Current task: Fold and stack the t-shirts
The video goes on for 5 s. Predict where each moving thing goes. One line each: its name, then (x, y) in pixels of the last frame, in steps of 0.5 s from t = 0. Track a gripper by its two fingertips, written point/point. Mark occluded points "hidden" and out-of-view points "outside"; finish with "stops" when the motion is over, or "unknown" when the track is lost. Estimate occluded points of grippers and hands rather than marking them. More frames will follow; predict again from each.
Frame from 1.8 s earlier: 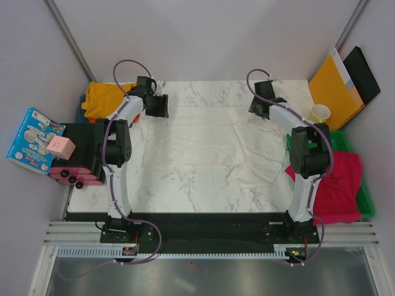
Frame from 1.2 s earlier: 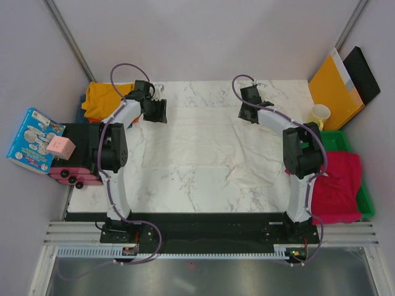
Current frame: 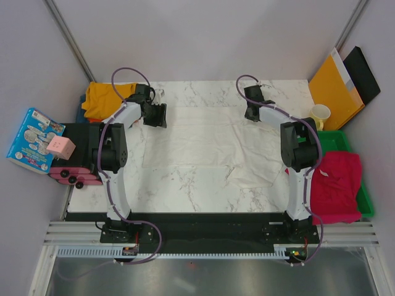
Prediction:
robot's left gripper: (157, 126)/(166, 127) (157, 126)/(166, 127) (157, 126)/(166, 127) (157, 126)/(166, 127) (158, 126)/(166, 127) (158, 126)/(166, 127) (158, 126)/(167, 127) (159, 128)/(168, 129) (161, 124)/(170, 125) (161, 124)/(170, 125) (162, 115)/(171, 116)
robot's right gripper: (254, 118)/(254, 118) (252, 117)/(259, 119) (249, 119)/(256, 122) (250, 121)/(253, 122) (252, 123)/(252, 123) (246, 127)/(246, 127) (239, 141)/(244, 143) (250, 111)/(256, 114) (257, 120)/(259, 121) (256, 106)/(260, 108) (258, 104)/(265, 107)

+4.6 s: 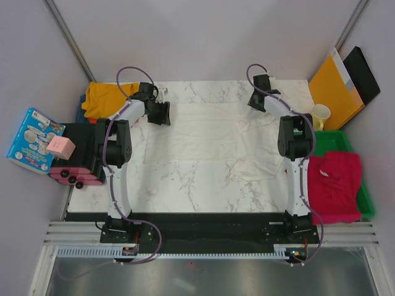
robot's left gripper: (162, 124)/(170, 125) (162, 116)/(171, 117) (163, 118)/(172, 119) (171, 113)/(180, 114) (171, 119)/(179, 120) (171, 119)/(179, 120) (171, 120)/(179, 120) (171, 120)/(179, 120) (170, 121)/(179, 122) (160, 118)/(172, 119) (151, 156)/(162, 158)
robot's right gripper: (254, 106)/(261, 109) (260, 109)/(266, 111) (261, 116)/(266, 118) (261, 106)/(262, 107) (261, 120)/(261, 120) (263, 123)/(263, 123) (266, 134)/(266, 134) (266, 112)/(267, 112) (263, 130)/(263, 130) (257, 115)/(264, 118) (253, 149)/(259, 151)

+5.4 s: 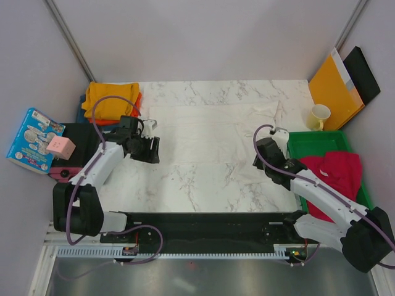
robot's left gripper: (147, 159)/(159, 161) (147, 166)/(158, 168) (145, 166)/(155, 167) (149, 167)/(149, 167) (152, 164)/(152, 164) stops
robot's right gripper: (257, 158)/(263, 160) (263, 161)/(269, 163) (263, 162)/(269, 164) (264, 162)/(271, 164) (265, 169)/(273, 172) (264, 172)/(272, 176) (264, 183)/(271, 187) (263, 176)/(267, 178) (264, 170)/(264, 170) (259, 167)/(265, 170) (262, 180)/(268, 183)

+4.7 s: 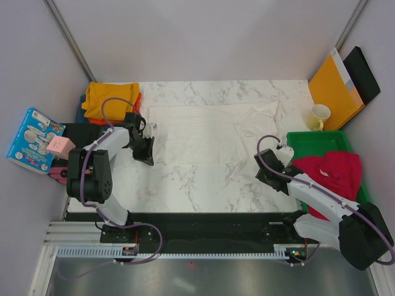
robot's right gripper: (261, 175)/(267, 178) (261, 176)/(264, 178) (264, 173)/(264, 173) (260, 174)/(267, 178) (262, 177)/(263, 177) (262, 179)/(262, 179) (257, 163)/(257, 163) (247, 150)/(247, 150) (244, 141)/(252, 143) (255, 157)/(261, 159) (254, 155)/(260, 157)

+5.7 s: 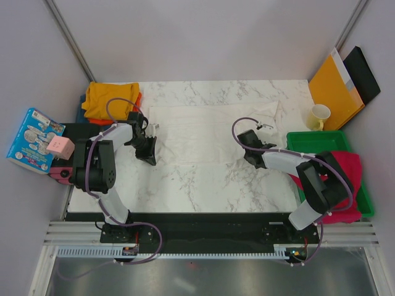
white t-shirt: (217, 136) (217, 137) (217, 138) (217, 138) (217, 138) (217, 138) (220, 133) (216, 129) (214, 126) (214, 125) (212, 123)
robot's left gripper: (155, 164)/(155, 164) (155, 164)/(155, 164) (155, 162)/(155, 162) (155, 164)/(155, 164) (154, 163)/(154, 163) (150, 162)/(150, 162) (148, 139)/(148, 139) (150, 129)/(150, 129) (151, 126)/(151, 126) (151, 124)/(151, 124) (145, 125)/(145, 125)
robot's right gripper: (253, 156)/(255, 156) (255, 154)/(255, 154) (265, 155)/(265, 155) (272, 169)/(272, 169) (276, 173)/(276, 173) (277, 173)/(277, 173) (273, 156)/(273, 156) (277, 128)/(277, 128) (269, 108)/(269, 108) (264, 98)/(264, 98) (272, 98)/(272, 98)

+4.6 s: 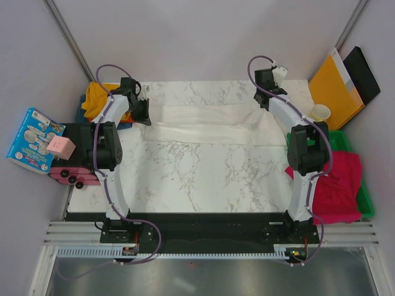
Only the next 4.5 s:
robot's left gripper: (150, 124)/(150, 124) (145, 126)/(145, 126) (146, 128)/(146, 128) (142, 124)/(149, 123) (150, 115)/(151, 114) (166, 134)/(167, 134) (166, 135)/(166, 135) (166, 135)/(166, 135) (164, 135)/(167, 135) (165, 109)/(168, 109)
robot's right gripper: (265, 97)/(265, 97) (271, 99)/(271, 99) (269, 98)/(269, 98) (262, 93)/(269, 96) (254, 105)/(254, 105) (247, 130)/(247, 130) (243, 124)/(243, 124) (240, 108)/(240, 108) (233, 103)/(247, 107) (231, 131)/(235, 132)

